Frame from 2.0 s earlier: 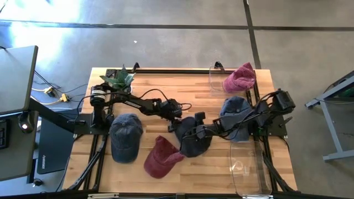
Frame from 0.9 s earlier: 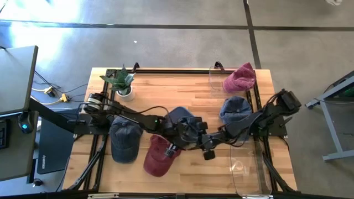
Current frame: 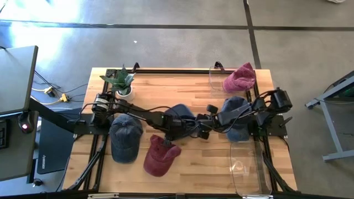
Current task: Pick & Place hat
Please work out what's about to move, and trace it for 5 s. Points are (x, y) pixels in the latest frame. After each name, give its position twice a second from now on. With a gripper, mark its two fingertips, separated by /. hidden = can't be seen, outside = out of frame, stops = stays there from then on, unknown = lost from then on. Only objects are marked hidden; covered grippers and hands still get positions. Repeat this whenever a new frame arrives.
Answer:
dark blue baseball cap: (181, 121) (181, 122) (182, 124) (183, 124) (182, 118) (182, 117) (182, 117) (182, 118) (184, 117) (186, 116) (188, 116)
robot's left gripper: (175, 133)/(174, 137) (177, 134)/(175, 138) (183, 129)/(182, 133) (184, 128)/(182, 133) (187, 121)/(187, 126) (184, 121)/(184, 126) (184, 120)/(184, 124) (186, 128)/(185, 133) (185, 125)/(183, 134) (184, 133)/(183, 134) (187, 131)/(187, 131)
robot's right gripper: (203, 119)/(203, 118) (202, 133)/(201, 130) (191, 135)/(190, 133) (193, 143)/(193, 142) (195, 142)/(193, 134) (196, 134)/(194, 128) (195, 132)/(194, 130) (192, 132)/(192, 132) (194, 129)/(194, 129) (198, 125)/(197, 122) (200, 136)/(198, 129)

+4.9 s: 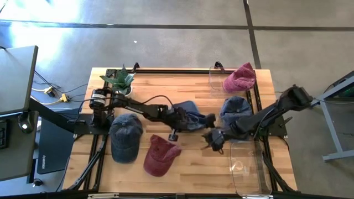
dark blue baseball cap: (188, 116) (189, 118) (190, 122) (192, 124) (191, 124) (191, 122) (194, 122) (194, 122) (193, 122) (192, 120) (190, 118)
robot's left gripper: (187, 131)/(187, 131) (188, 130)/(188, 130) (185, 127)/(184, 132) (185, 124)/(184, 128) (184, 123)/(184, 126) (191, 135)/(190, 139) (192, 126)/(191, 136) (187, 130)/(185, 135) (180, 129)/(180, 129) stops
robot's right gripper: (202, 135)/(200, 128) (194, 134)/(193, 130) (195, 139)/(195, 138) (199, 142)/(198, 141) (202, 142)/(202, 141) (200, 137)/(200, 136) (201, 135)/(201, 135) (201, 136)/(201, 135) (210, 139)/(206, 131) (213, 131)/(210, 126) (207, 135)/(205, 126)

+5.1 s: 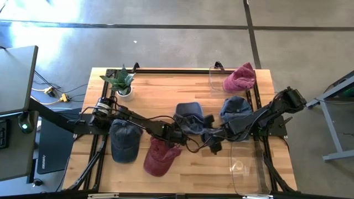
dark blue baseball cap: (190, 118) (192, 120) (192, 118) (208, 120) (229, 123) (244, 133) (246, 151) (251, 155) stops
robot's left gripper: (180, 129)/(180, 129) (185, 132)/(184, 132) (178, 128)/(177, 132) (176, 123)/(176, 127) (177, 120)/(178, 124) (178, 121)/(178, 125) (178, 122)/(179, 127) (178, 122)/(179, 127) (180, 123)/(181, 128) (176, 122)/(176, 127) (147, 144)/(147, 149)
robot's right gripper: (204, 138)/(201, 128) (199, 136)/(198, 132) (202, 126)/(202, 126) (218, 116)/(218, 116) (236, 115)/(236, 115) (251, 142)/(251, 142) (256, 146)/(256, 146) (255, 136)/(257, 132) (239, 127)/(240, 122) (207, 127)/(208, 122) (204, 137)/(203, 132)

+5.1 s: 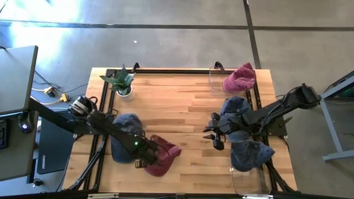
maroon baseball cap: (161, 156) (182, 161) (188, 163) (186, 162) (183, 145) (180, 124) (184, 127) (185, 129) (183, 143) (184, 142) (186, 127)
robot's left gripper: (144, 147)/(145, 152) (173, 145)/(173, 147) (175, 144)/(175, 147) (174, 137)/(175, 139) (168, 149)/(168, 152) (167, 145)/(167, 149) (165, 125)/(166, 133) (171, 122)/(172, 126) (169, 135)/(169, 135) (169, 133)/(169, 134) (173, 116)/(172, 123)
robot's right gripper: (203, 138)/(203, 133) (204, 140)/(203, 135) (206, 164)/(200, 156) (199, 161)/(199, 160) (184, 140)/(183, 140) (187, 124)/(187, 123) (189, 126)/(189, 126) (189, 125)/(189, 125) (195, 129)/(193, 125) (205, 128)/(203, 124) (206, 126)/(205, 122)

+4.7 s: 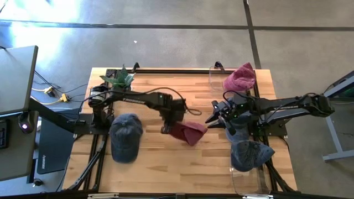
maroon baseball cap: (187, 133) (185, 123) (185, 122) (183, 119) (179, 116) (178, 118) (180, 128) (180, 133) (180, 133) (182, 127) (182, 124)
robot's left gripper: (173, 124)/(173, 126) (174, 106)/(174, 115) (187, 133)/(186, 142) (167, 112)/(169, 120) (172, 117)/(174, 125) (181, 131)/(180, 140) (181, 127)/(182, 137) (183, 131)/(183, 140) (171, 116)/(174, 125) (174, 123)/(175, 132) (176, 133)/(174, 141)
robot's right gripper: (208, 127)/(205, 123) (206, 125)/(205, 121) (206, 120)/(206, 116) (201, 125)/(201, 122) (190, 118)/(190, 116) (200, 122)/(200, 122) (195, 131)/(195, 131) (194, 143)/(194, 143) (190, 145)/(190, 145) (201, 124)/(201, 124) (191, 133)/(191, 133)

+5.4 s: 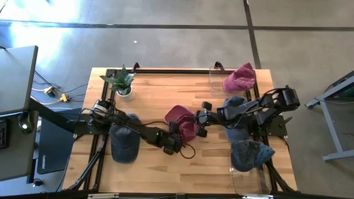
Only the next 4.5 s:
robot's left gripper: (180, 133)/(178, 139) (180, 134)/(180, 134) (184, 137)/(183, 138) (183, 136)/(182, 137) (183, 136)/(183, 137) (182, 137)/(182, 138) (184, 140)/(183, 141) stops
robot's right gripper: (194, 119)/(194, 119) (198, 115)/(198, 115) (187, 131)/(187, 131) (194, 139)/(194, 139) (193, 126)/(193, 126) (199, 125)/(199, 125) (191, 119)/(191, 119) (196, 126)/(196, 126) (204, 137)/(199, 133) (197, 134)/(195, 132)

